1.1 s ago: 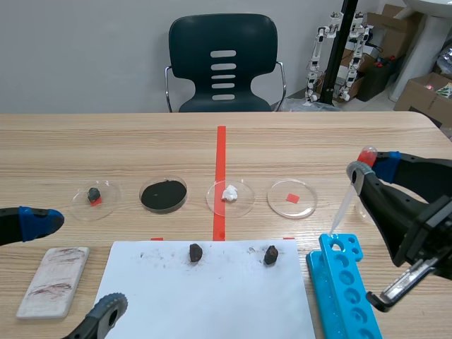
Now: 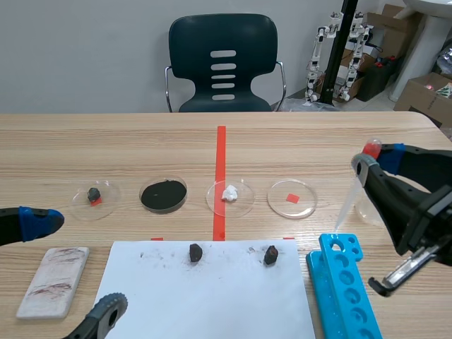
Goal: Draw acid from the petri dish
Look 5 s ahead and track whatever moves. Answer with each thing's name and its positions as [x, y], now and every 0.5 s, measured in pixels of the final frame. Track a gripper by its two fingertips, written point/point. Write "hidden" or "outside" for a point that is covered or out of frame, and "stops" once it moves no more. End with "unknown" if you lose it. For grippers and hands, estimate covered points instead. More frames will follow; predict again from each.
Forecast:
clear plastic dropper with red tape: [361, 174] [344, 155] [327, 136] [312, 125] [310, 142] [307, 150] [298, 154] stops
robot's right gripper: [361, 164]/[371, 157] [379, 121]/[388, 117] [352, 107]/[359, 104] [306, 120]/[313, 117] [312, 125]/[314, 124] [309, 140]/[311, 139] [299, 145]/[301, 144] stops

